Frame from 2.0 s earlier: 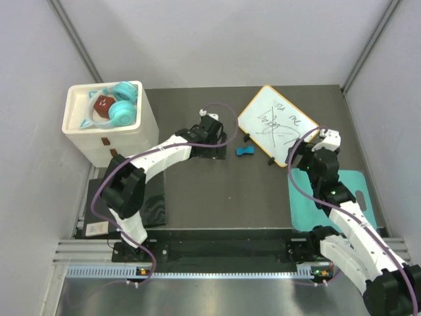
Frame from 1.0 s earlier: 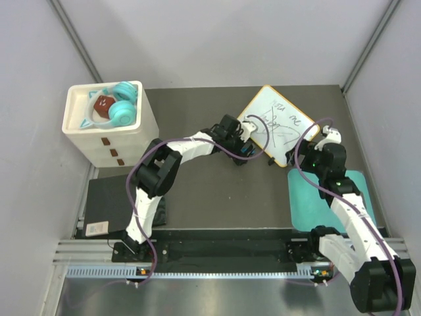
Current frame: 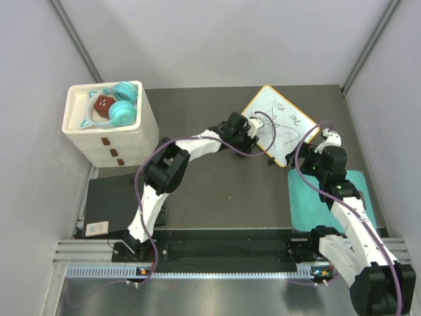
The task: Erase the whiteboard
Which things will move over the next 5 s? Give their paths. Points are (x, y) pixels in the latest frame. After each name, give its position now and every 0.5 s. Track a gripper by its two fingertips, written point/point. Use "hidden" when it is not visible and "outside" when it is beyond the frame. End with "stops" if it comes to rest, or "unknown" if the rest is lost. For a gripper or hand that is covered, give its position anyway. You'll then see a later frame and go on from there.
blue eraser: hidden hidden hidden hidden (259, 124) (264, 122) (283, 130) (286, 142) (265, 126) (258, 120) (262, 123)
robot's left gripper: (243, 147)/(250, 153) (240, 154)/(240, 154) (245, 137)/(246, 138) (256, 121)/(258, 122) (258, 123)/(261, 124) (261, 122)/(265, 123) (281, 130)/(284, 131) (287, 143)/(290, 144) (264, 124)/(267, 125) (253, 117)/(256, 117) (260, 118)/(263, 118)
robot's right gripper: (288, 156)/(309, 161) (291, 163)/(310, 170) (289, 158)/(304, 164) (288, 157)/(297, 163) (289, 156)/(292, 157) (289, 153)/(289, 153) stops

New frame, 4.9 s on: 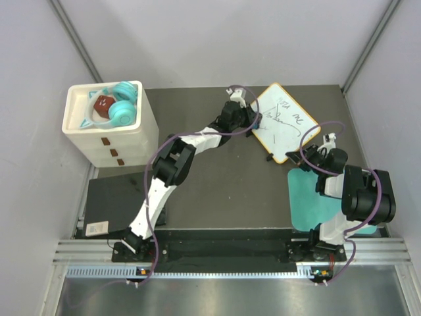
blue eraser: (257, 122) (285, 131) (284, 137) (281, 136) (273, 127) (269, 123) (277, 135) (269, 136) (262, 111) (267, 104) (267, 107)
robot's left gripper: (257, 117)/(260, 117) (282, 127)/(285, 128) (281, 138)/(284, 139) (279, 134)/(282, 134) (269, 124)/(272, 124) (267, 119)/(271, 119) (275, 132)/(278, 132) (269, 139)/(272, 140) (256, 112)/(260, 112) (264, 102)/(267, 102) (261, 107)/(264, 108)
robot's right gripper: (288, 153)/(289, 153) (289, 154)/(289, 154) (289, 154)/(289, 154) (290, 152)/(290, 152) (289, 152)/(289, 153) (289, 152)/(289, 152) (285, 152)/(285, 152) (282, 152)/(282, 152) (283, 153)/(283, 153) (283, 159)/(283, 159) (283, 160)/(284, 160)

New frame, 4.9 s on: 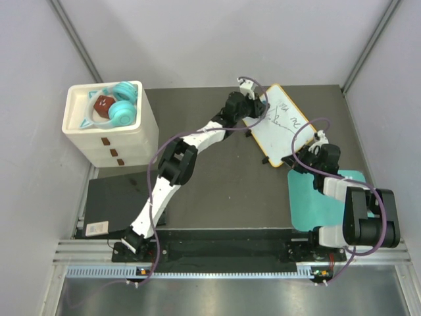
blue eraser: (264, 106) (278, 112) (286, 117) (276, 117) (258, 112) (267, 120) (264, 123) (264, 125) (275, 128) (278, 135) (280, 133)
robot's left gripper: (264, 106)/(267, 106) (272, 113)/(275, 114) (296, 122)/(298, 124) (268, 110)/(271, 112) (259, 112)/(262, 113) (271, 122)/(274, 123) (257, 123)/(260, 123) (258, 123)/(261, 123) (277, 128)/(280, 128) (276, 136)/(279, 137) (277, 133)/(281, 134)

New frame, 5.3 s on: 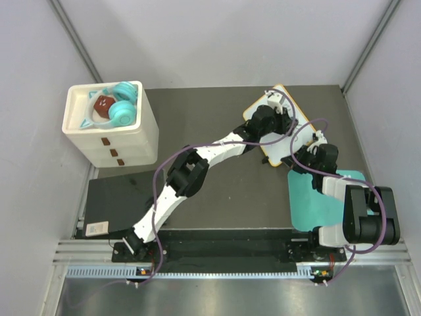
blue eraser: (293, 124) (302, 132) (306, 133) (294, 120) (293, 114) (296, 111) (285, 103) (271, 97) (276, 106) (279, 121) (277, 143)
robot's left gripper: (292, 123)/(295, 124) (305, 137)/(308, 139) (305, 134)/(308, 136) (288, 117)/(292, 118) (291, 113)/(294, 114) (302, 111)/(306, 112) (281, 101)/(284, 101) (268, 95)/(271, 96) (275, 101)/(278, 103) (275, 122)/(277, 124) (278, 141)/(281, 142)

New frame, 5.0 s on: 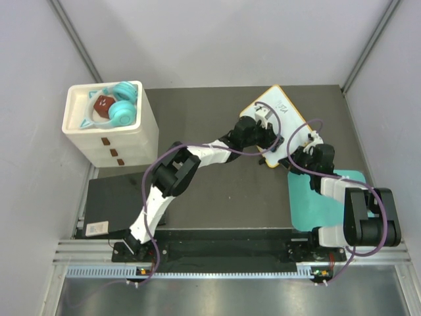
blue eraser: (277, 143) (277, 140) (258, 119) (260, 108) (252, 106) (249, 108) (250, 106) (254, 106) (261, 103) (267, 103) (270, 103)
robot's left gripper: (278, 141)/(281, 142) (275, 138)/(278, 139) (256, 118)/(259, 119) (257, 108)/(261, 109) (251, 99)/(255, 100) (247, 106)/(250, 107) (249, 105)/(252, 106) (252, 104)/(255, 106) (261, 99)/(264, 101) (266, 103)/(269, 105) (268, 103)/(270, 106)
robot's right gripper: (280, 162)/(280, 162) (279, 162)/(280, 162) (276, 165)/(276, 165) (264, 173)/(264, 173) (263, 181)/(263, 181) (271, 176)/(286, 176) (282, 163)/(294, 166) (284, 153)/(293, 156) (284, 149)/(289, 151) (282, 148)/(282, 148) (283, 151)/(283, 151)

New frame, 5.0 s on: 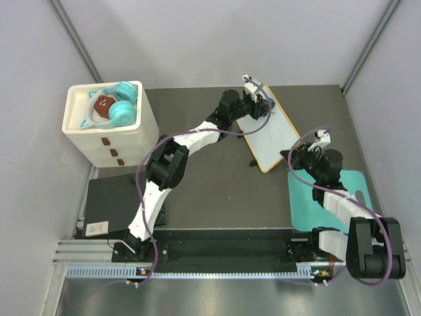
blue eraser: (270, 103) (276, 107) (270, 101) (269, 104) (277, 115) (270, 117) (260, 125) (267, 150) (260, 146) (254, 135) (254, 133)
robot's left gripper: (269, 103)/(272, 105) (277, 111)/(279, 114) (266, 99)/(268, 101) (266, 102)/(269, 104) (281, 118)/(282, 121) (275, 114)/(277, 117) (255, 122)/(258, 123) (270, 152)/(272, 154) (261, 150)/(264, 152) (246, 133)/(250, 133) (262, 134)/(265, 135)

